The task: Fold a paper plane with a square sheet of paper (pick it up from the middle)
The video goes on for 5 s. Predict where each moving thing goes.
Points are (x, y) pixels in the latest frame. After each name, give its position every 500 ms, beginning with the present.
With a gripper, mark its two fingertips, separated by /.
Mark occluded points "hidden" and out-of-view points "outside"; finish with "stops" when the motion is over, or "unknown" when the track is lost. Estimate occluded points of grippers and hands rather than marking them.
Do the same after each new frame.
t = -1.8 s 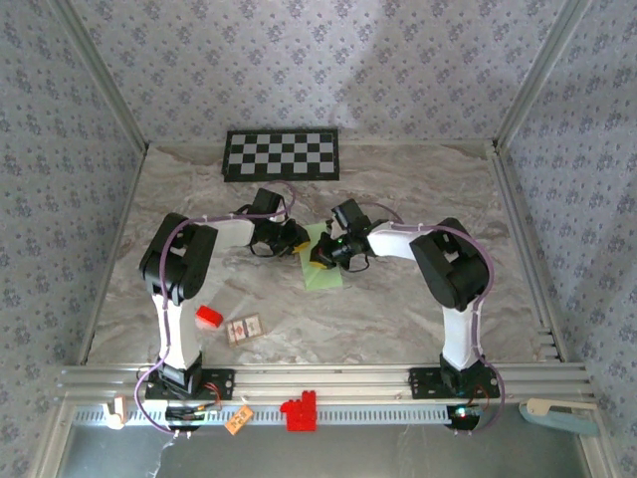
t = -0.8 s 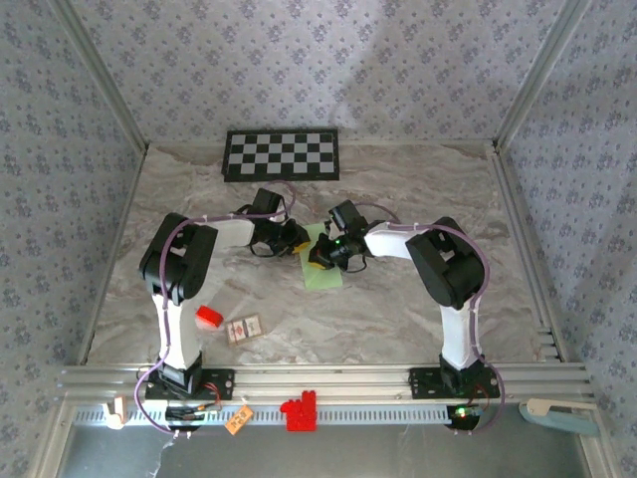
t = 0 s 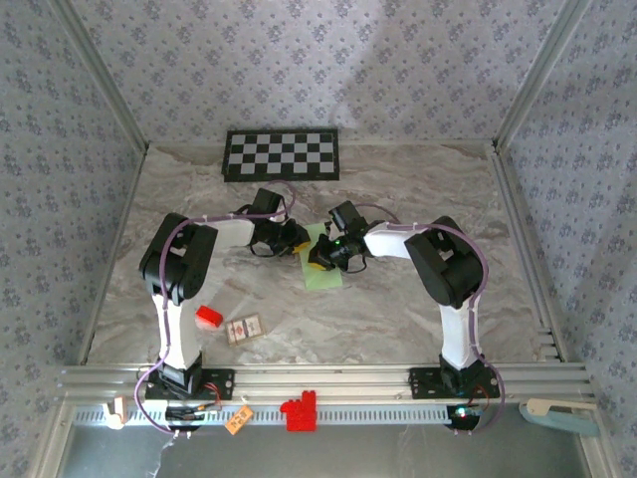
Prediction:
robot's left gripper: (306, 246)/(309, 243) (287, 228)/(293, 222) (291, 248)/(294, 246) (304, 260)/(304, 260) (305, 266)/(305, 266) (305, 262)/(306, 262) (306, 262)/(306, 262) (304, 262)/(304, 262) (304, 262)/(304, 262) (304, 259)/(305, 259) (309, 273)/(312, 271)

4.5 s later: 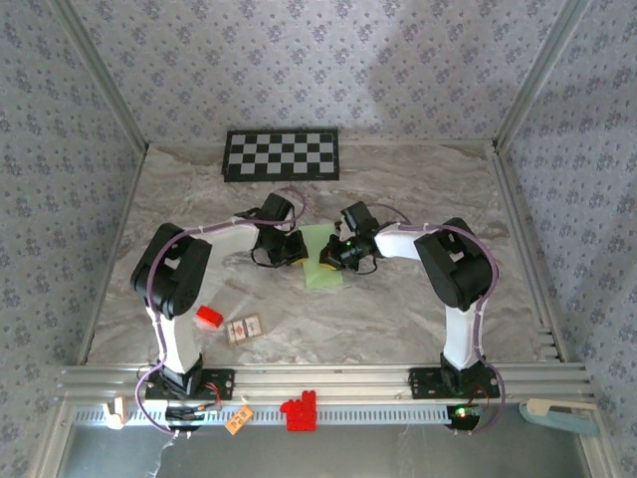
robot's left gripper: (304, 259)/(306, 258) (309, 273)/(312, 271) (314, 279)/(317, 277) (313, 282)/(315, 281) (311, 284)/(312, 284) (309, 276)/(311, 275) (310, 278)/(312, 277) (309, 279)/(309, 279) (309, 279)/(309, 279) (310, 279)/(312, 278) (312, 284)/(314, 284)

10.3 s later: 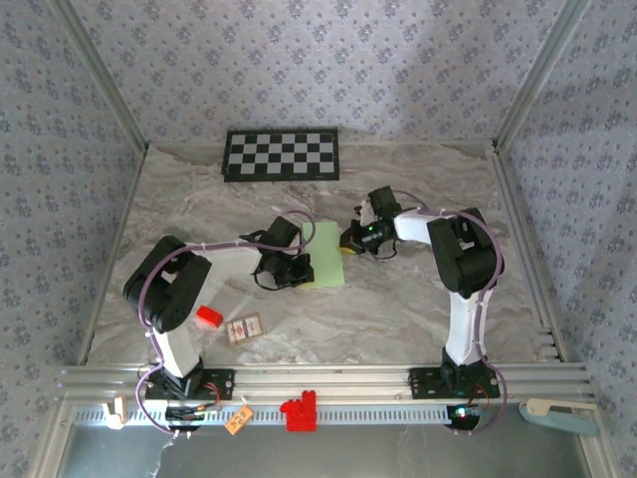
light green folded paper: (322, 255) (322, 256) (322, 257) (322, 256) (322, 256) (322, 256) (322, 256) (322, 252) (319, 242) (317, 232) (315, 224)
robot's left gripper: (311, 283)/(311, 282) (310, 278)/(316, 276) (312, 261)/(316, 259) (306, 263)/(309, 261) (307, 263)/(309, 261) (307, 262)/(310, 261) (307, 263)/(310, 261) (307, 262)/(309, 261) (293, 258)/(303, 251) (289, 243)/(302, 223) (305, 230)/(310, 217)
robot's right gripper: (341, 247)/(341, 247) (347, 240)/(352, 242) (335, 250)/(344, 256) (331, 256)/(340, 262) (328, 258)/(334, 263) (332, 253)/(340, 258) (327, 257)/(333, 261) (324, 256)/(328, 259) (324, 257)/(324, 258) (322, 220)/(323, 220) (319, 210)/(319, 210)

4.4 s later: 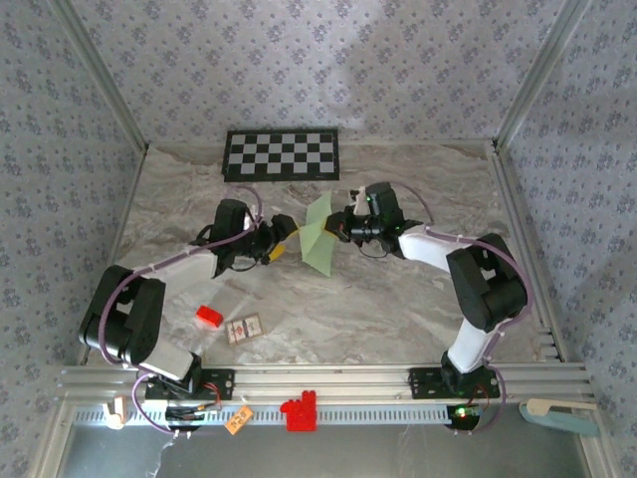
light green folded paper: (317, 234) (315, 225) (313, 217) (295, 218) (265, 227) (275, 244) (275, 244) (276, 246) (285, 249) (320, 261) (321, 261)
robot's left gripper: (284, 247)/(298, 229) (305, 232)/(311, 217) (303, 226)/(306, 219) (300, 229)/(301, 228) (268, 229)/(270, 229) (282, 248)/(291, 250) (273, 244)/(293, 238) (217, 258)/(240, 238) (218, 261)/(243, 238) (251, 262)/(274, 242) (284, 277)/(304, 260)
robot's right gripper: (322, 227)/(323, 227) (318, 211)/(319, 212) (322, 212)/(322, 212) (335, 211)/(342, 219) (367, 220)/(385, 229) (386, 225)/(404, 236) (347, 235)/(363, 241) (271, 246)/(284, 247) (279, 258)/(293, 257) (321, 261)/(333, 260) (324, 256)/(335, 258)

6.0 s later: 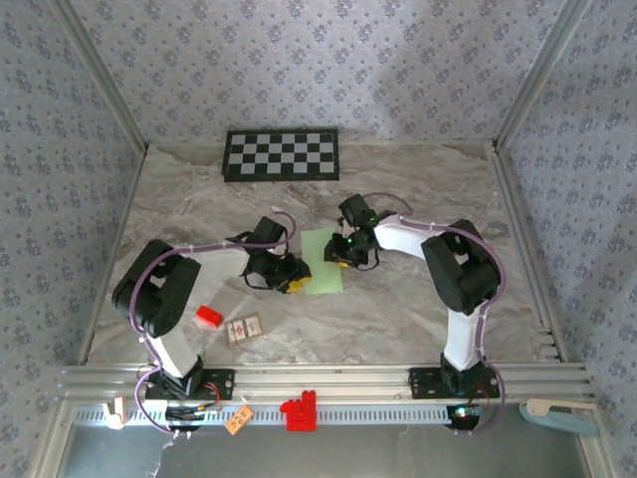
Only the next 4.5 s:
robot's left gripper: (302, 286)/(310, 279) (309, 284)/(317, 279) (308, 267)/(318, 258) (309, 265)/(316, 258) (312, 262)/(312, 262) (311, 263)/(311, 263) (310, 263)/(310, 263) (310, 263)/(310, 263) (310, 264)/(310, 263) (289, 250)/(297, 241)
robot's right gripper: (329, 260)/(337, 263) (329, 261)/(338, 263) (329, 261)/(338, 263) (328, 260)/(337, 263) (327, 251)/(344, 252) (320, 271)/(339, 255) (314, 293)/(328, 273) (318, 280)/(327, 269) (320, 276)/(321, 275) (314, 280)/(315, 280)

